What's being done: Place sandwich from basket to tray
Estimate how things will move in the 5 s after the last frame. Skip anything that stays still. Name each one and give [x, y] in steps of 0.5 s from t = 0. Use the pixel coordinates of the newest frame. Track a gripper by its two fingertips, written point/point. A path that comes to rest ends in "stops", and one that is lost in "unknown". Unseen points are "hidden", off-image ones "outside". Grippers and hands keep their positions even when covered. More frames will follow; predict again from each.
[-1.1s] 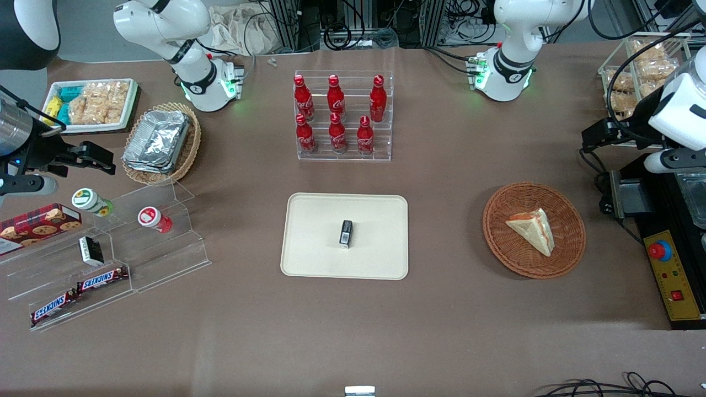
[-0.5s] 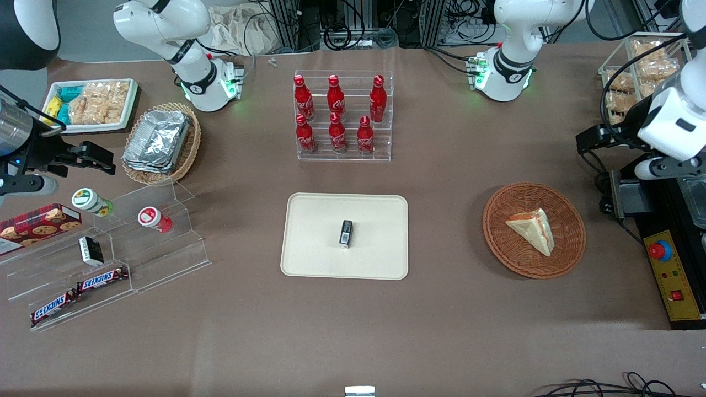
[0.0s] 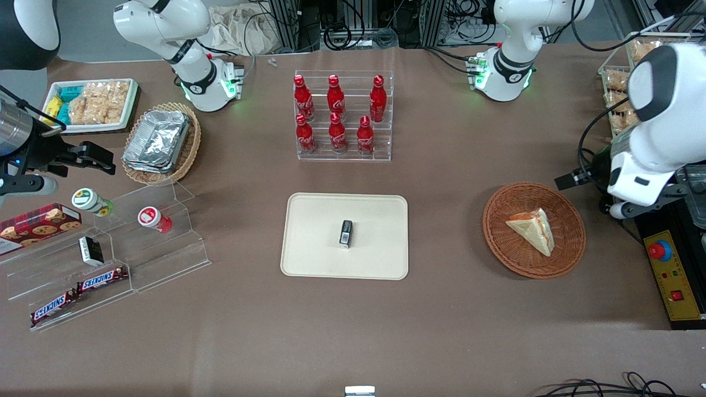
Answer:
triangular wrapped sandwich: [534, 230] [534, 230] [534, 230] [534, 230] [541, 227] [498, 218] [429, 219] [402, 227] [396, 236] stops
gripper: [562, 190]/[596, 176] [538, 211]/[561, 191] [531, 227]/[550, 206] [526, 236]/[541, 217] [540, 233]/[546, 224] [506, 203]/[513, 199] [418, 204]/[425, 204] [395, 222]/[401, 222] [390, 232]/[404, 232] [397, 237]/[429, 234] [431, 246]/[467, 238]

